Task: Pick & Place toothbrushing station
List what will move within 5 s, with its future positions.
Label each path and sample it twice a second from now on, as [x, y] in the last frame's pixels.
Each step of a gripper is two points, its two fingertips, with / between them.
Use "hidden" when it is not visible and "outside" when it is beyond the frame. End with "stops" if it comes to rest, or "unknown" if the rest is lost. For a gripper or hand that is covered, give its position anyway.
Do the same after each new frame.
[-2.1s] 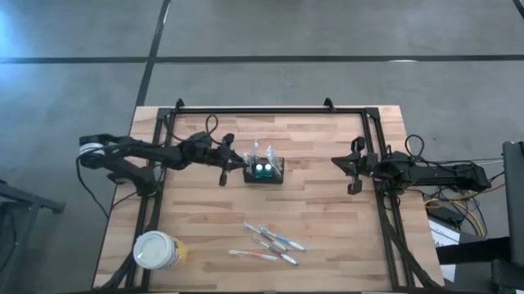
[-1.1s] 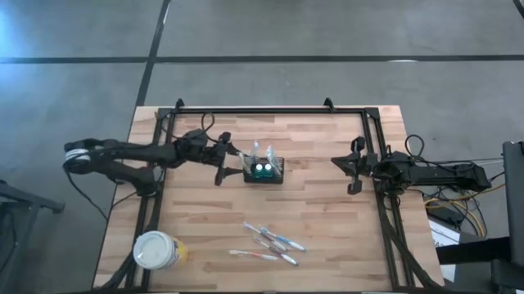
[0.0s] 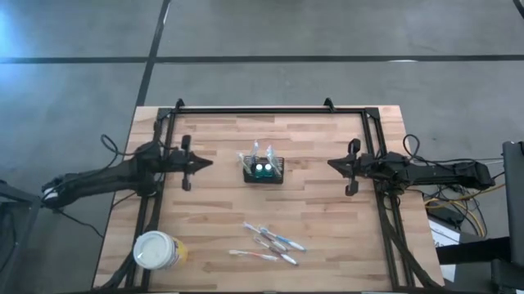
wrapped blue toothbrush: [283, 239] [283, 239] [283, 239] [283, 239] [283, 239] [283, 239] [284, 239] [285, 238] [296, 229] stops
robot's right gripper: [327, 162]/[327, 162] [327, 162]/[327, 162] [327, 162]/[327, 162] [312, 181]/[312, 181] [301, 209]/[301, 209] [292, 242]/[293, 235] [292, 248]/[293, 237] [298, 243]/[299, 234] [303, 238]/[304, 231] [292, 230]/[295, 221] [288, 233]/[290, 224]

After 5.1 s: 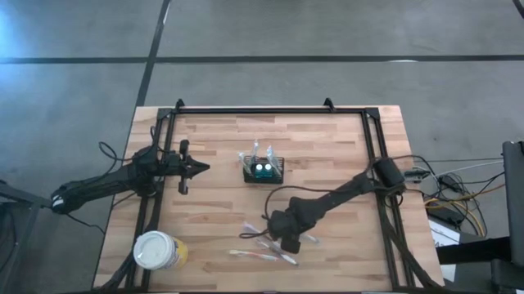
wrapped blue toothbrush: [296, 229] [295, 228] [298, 218] [316, 197] [335, 180] [341, 174] [330, 169] [304, 167] [283, 164] [278, 164] [276, 166]
robot's right gripper: [288, 233]/[290, 224] [290, 228]/[290, 227] [287, 209]/[287, 209] [310, 190]/[310, 189] [335, 179]/[335, 178] [339, 176]/[339, 176] [330, 168]/[330, 167] [295, 164]/[295, 164] [281, 161]/[281, 160] [277, 159]/[277, 159] [273, 163]/[274, 162]

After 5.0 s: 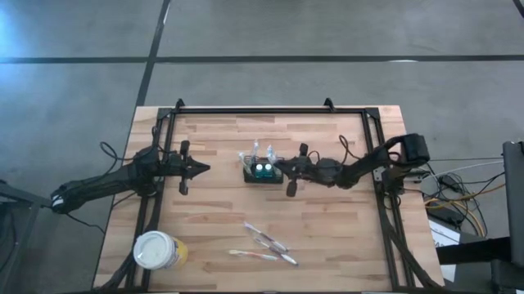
robot's right gripper: [273, 163]/[274, 162] [272, 166]/[272, 165] [271, 170]/[273, 163] [274, 168]/[277, 158] [291, 183]/[293, 174] [315, 193]/[315, 191] [323, 190]/[323, 190] [333, 178]/[333, 178] [334, 177]/[334, 177] [319, 186]/[319, 186] [291, 209]/[291, 209]

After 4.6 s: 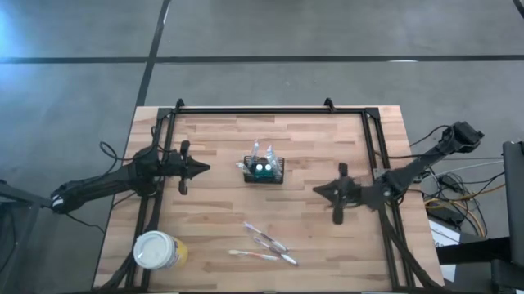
wrapped purple toothbrush: [266, 237] [266, 237] [266, 237] [267, 237] [269, 234] [271, 229] [273, 226] [273, 226] [273, 226] [272, 226] [266, 221]
robot's right gripper: [313, 190]/[313, 190] [284, 215]/[284, 215] [266, 239]/[269, 232] [268, 239]/[272, 229] [270, 237]/[272, 231] [273, 222]/[273, 222] [275, 214]/[275, 214] [276, 223]/[274, 212] [276, 228]/[274, 216] [276, 225]/[275, 223] [269, 219]/[269, 219]

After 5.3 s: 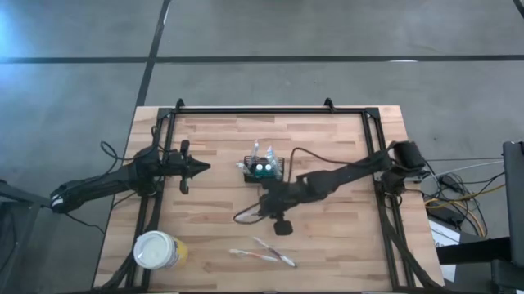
wrapped purple toothbrush: [259, 216] [250, 199] [245, 185] [242, 178] [240, 172] [238, 168] [237, 169] [227, 167] [202, 161] [195, 161] [195, 160]
robot's left gripper: [210, 166]/[210, 167] [209, 162]/[209, 164] [207, 158]/[205, 171] [224, 162]/[221, 176] [239, 161]/[237, 174] [243, 165]/[242, 171] [243, 169]/[242, 170] [231, 169]/[231, 170] [208, 160]/[208, 161] [202, 161]/[202, 162] [202, 160]/[202, 162]
robot's right gripper: [258, 216]/[258, 215] [256, 195]/[256, 194] [249, 187]/[249, 187] [242, 173]/[242, 172] [241, 170]/[241, 170] [241, 170]/[241, 169] [241, 171]/[241, 169] [243, 177]/[243, 166] [266, 175]/[266, 166] [308, 163]/[308, 163] [333, 157]/[333, 157]

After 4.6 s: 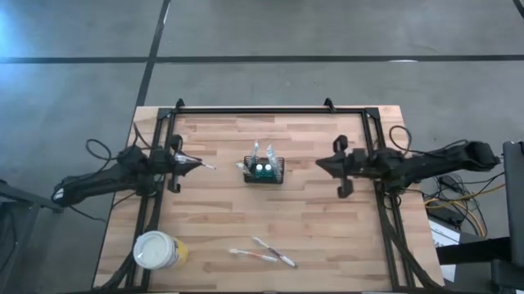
wrapped purple toothbrush: [195, 161] [195, 160] [197, 159] [200, 156] [213, 166] [231, 174] [239, 171] [243, 168] stops
robot's left gripper: [202, 161]/[202, 162] [202, 160]/[202, 161] [202, 159]/[202, 160] [206, 153]/[206, 154] [222, 164]/[222, 165] [237, 175]/[237, 176] [247, 164]/[247, 166] [254, 165]/[254, 166] [256, 165]/[256, 166] [255, 161]/[256, 165] [252, 162]/[253, 170]
robot's right gripper: [315, 161]/[315, 161] [336, 157]/[336, 157] [338, 160]/[338, 160] [333, 160]/[333, 160] stops

